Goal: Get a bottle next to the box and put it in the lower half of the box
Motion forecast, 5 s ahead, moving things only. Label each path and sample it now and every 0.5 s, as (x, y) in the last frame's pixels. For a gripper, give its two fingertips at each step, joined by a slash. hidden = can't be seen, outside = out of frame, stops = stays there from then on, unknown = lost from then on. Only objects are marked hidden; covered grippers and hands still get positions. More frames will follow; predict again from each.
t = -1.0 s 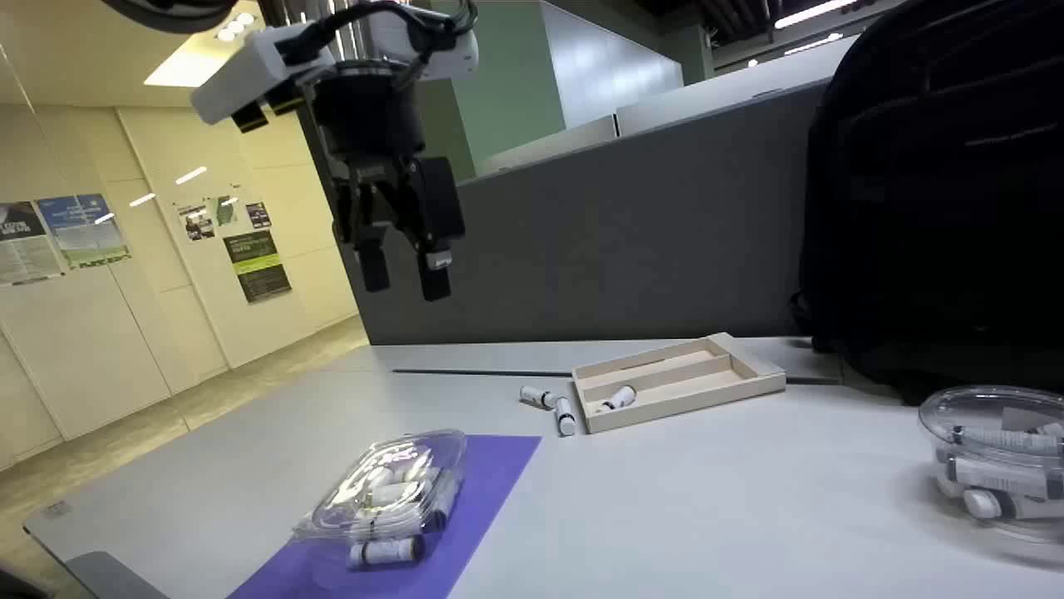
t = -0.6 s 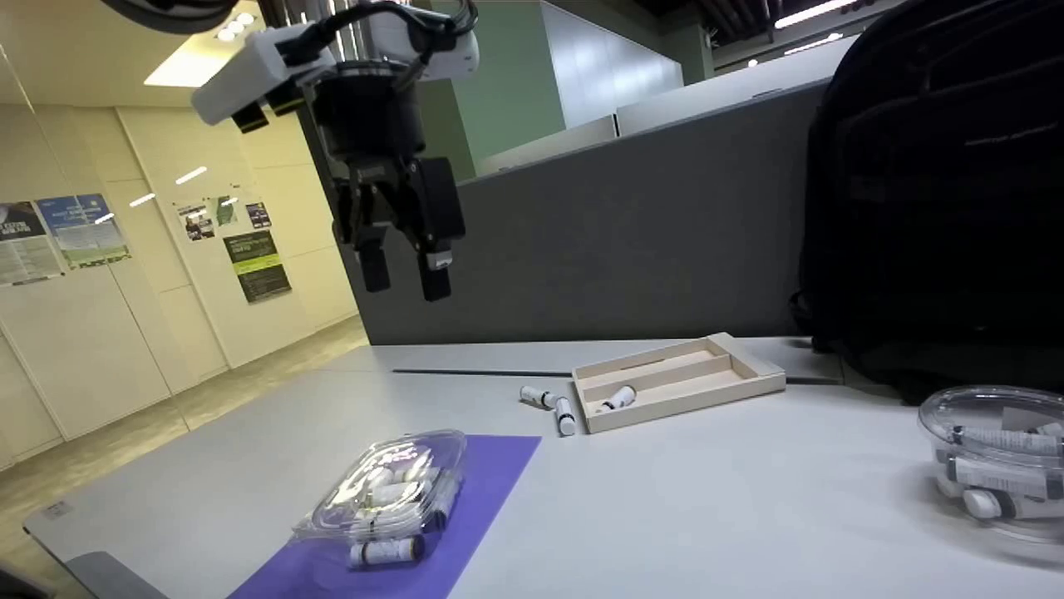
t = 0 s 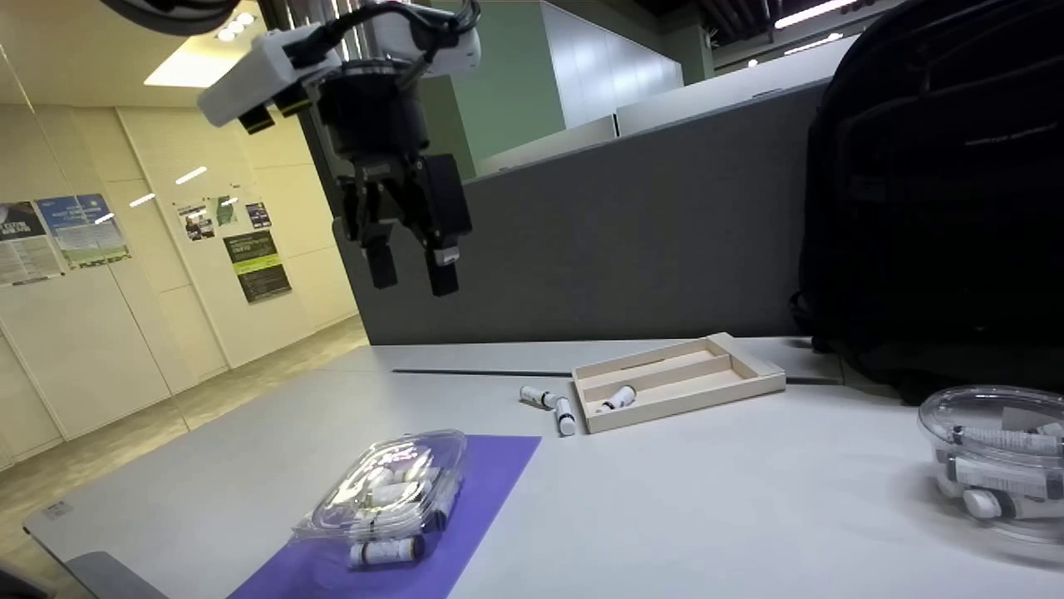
small white bottle with dark band: (564, 416) (564, 416) (564, 416) (564, 416) (564, 416) (564, 416) (564, 416) (564, 416) (561, 416) (553, 418) (550, 391)
gripper: (446, 293)/(389, 286) (503, 273)/(442, 280) (532, 289)/(469, 308) (546, 295)/(483, 315) (576, 328)/(516, 348) (583, 364)/(526, 377) (581, 375)/(525, 388) (574, 400)/(518, 412) (575, 407)/(524, 418) (566, 416)/(543, 421) (561, 392)/(546, 396)

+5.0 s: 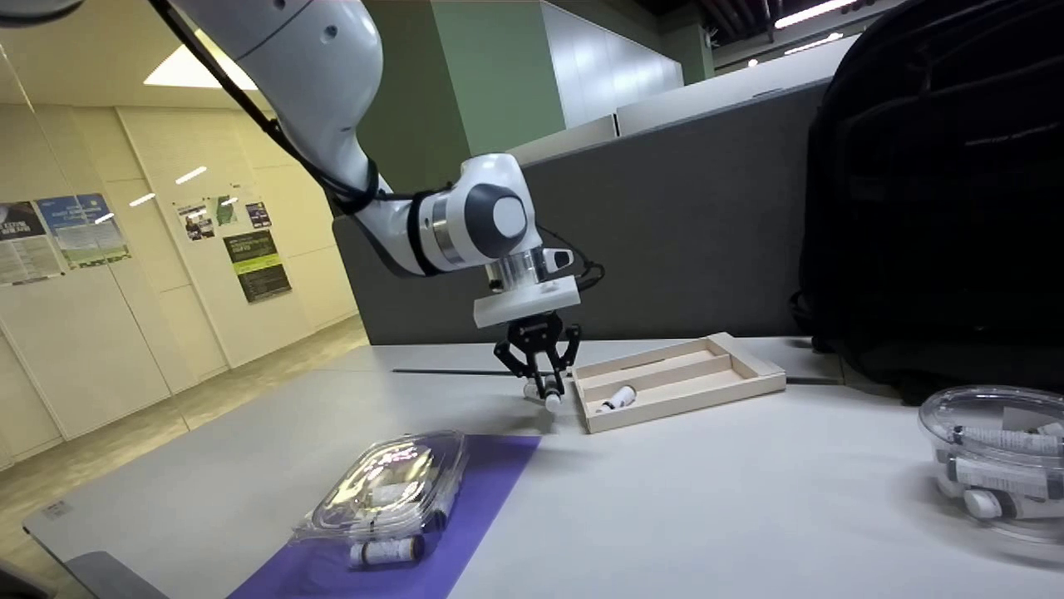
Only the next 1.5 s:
small white bottle with dark band: (550, 391) (575, 354) (593, 369) (601, 385)
gripper: (561, 392)/(546, 396) (585, 350)/(570, 353) (610, 365)/(593, 368) (614, 381)/(598, 383)

